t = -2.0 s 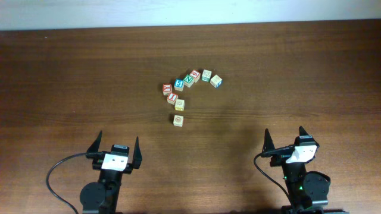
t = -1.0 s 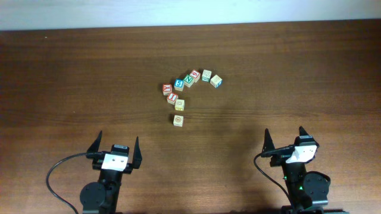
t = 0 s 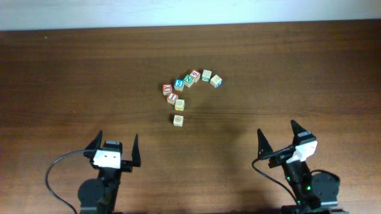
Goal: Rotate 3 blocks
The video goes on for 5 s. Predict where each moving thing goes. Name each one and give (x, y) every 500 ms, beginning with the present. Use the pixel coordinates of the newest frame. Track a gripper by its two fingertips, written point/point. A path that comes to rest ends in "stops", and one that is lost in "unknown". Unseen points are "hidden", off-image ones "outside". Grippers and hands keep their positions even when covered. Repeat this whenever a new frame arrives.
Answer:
cream block with red O: (178, 121) (178, 121) (181, 120) (196, 116) (211, 113) (219, 111) (219, 111) hidden (219, 111) stops
yellow letter block: (180, 105) (180, 105) (180, 105) (180, 105) (180, 105) (180, 105) (180, 105) (180, 105) hidden hidden (206, 108)
robot's left gripper: (102, 130)/(136, 132) (111, 74)/(143, 77) (68, 88)/(98, 73) (67, 93)/(94, 76) stops
robot's right gripper: (261, 130)/(291, 121) (260, 94)/(290, 88) (183, 102)/(201, 103) (175, 118)/(188, 119) (210, 112)/(217, 112) (205, 92)/(219, 91) (174, 102)/(188, 101) (178, 106)/(187, 105) (188, 110)/(195, 109) (203, 109)/(209, 109) (185, 83)/(199, 82)

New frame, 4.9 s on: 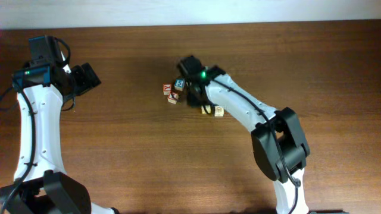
cream block with red O: (219, 111) (219, 111) hidden (219, 111) (219, 111) (219, 111) (213, 111) (205, 110) stops
yellow letter block: (206, 108) (206, 108) (206, 108) (206, 108) (206, 108) (206, 108) (202, 108) (195, 108) stops
red I block: (173, 98) (173, 98) (175, 100) (188, 107) (193, 110) (193, 110) (191, 110) (187, 111) stops
robot's right gripper: (197, 102)/(208, 102) (168, 91)/(180, 91) (171, 97)/(178, 97) (188, 108)/(195, 108) (187, 99)/(198, 98) (234, 106)/(243, 107) (211, 109)/(220, 110) (199, 90)/(200, 90) (194, 98)/(195, 98) (194, 101)/(194, 101) (215, 103)/(216, 103)

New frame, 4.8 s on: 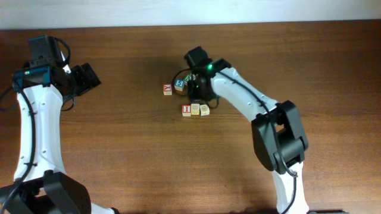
cream block with red O: (205, 110) (205, 109) (204, 109) (204, 108) (204, 108) (203, 109) (202, 109) (203, 109) (203, 109) (201, 108) (190, 104)
yellow letter block: (195, 109) (195, 109) (195, 109) (195, 109) (195, 109) (194, 109) (193, 109) (194, 109) (194, 109) (192, 109) (184, 107)
red I block: (187, 111) (187, 111) (187, 111) (187, 111) (187, 111) (185, 110) (185, 110) (185, 110) (185, 110) (183, 110) (178, 110)
robot's left gripper: (66, 94)/(94, 77) (66, 94)/(94, 77) (66, 94)/(94, 77) (66, 94)/(94, 77) (67, 94)/(94, 77) (78, 93)/(101, 78) (160, 94)/(160, 94) (181, 102)/(181, 102) (182, 104)/(182, 104) (181, 104)/(181, 104) (175, 104)/(175, 104)
robot's right gripper: (197, 98)/(198, 98) (209, 117)/(210, 117) (206, 115)/(206, 115) (220, 92)/(220, 92) (215, 111)/(215, 111) (208, 112)/(208, 112) (213, 108)/(213, 108) (212, 109)/(212, 109) (209, 109)/(209, 109) (206, 110)/(206, 110) (195, 105)/(195, 105)

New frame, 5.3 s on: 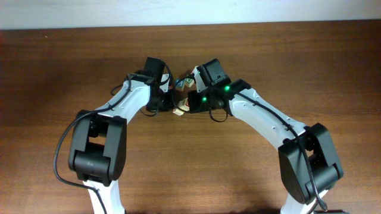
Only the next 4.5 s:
robot's left gripper: (175, 104)/(175, 104) (175, 103)/(175, 103) (142, 97)/(142, 97) (90, 66)/(124, 56) (84, 71)/(120, 60) (84, 71)/(120, 61) (84, 71)/(120, 61) (89, 111)/(123, 105) (100, 132)/(134, 133) (100, 132)/(134, 133)
robot's right gripper: (190, 105)/(190, 105) (183, 105)/(184, 105) (181, 101)/(183, 101) (215, 83)/(246, 75) (297, 78)/(342, 78) (273, 129)/(304, 126) stops

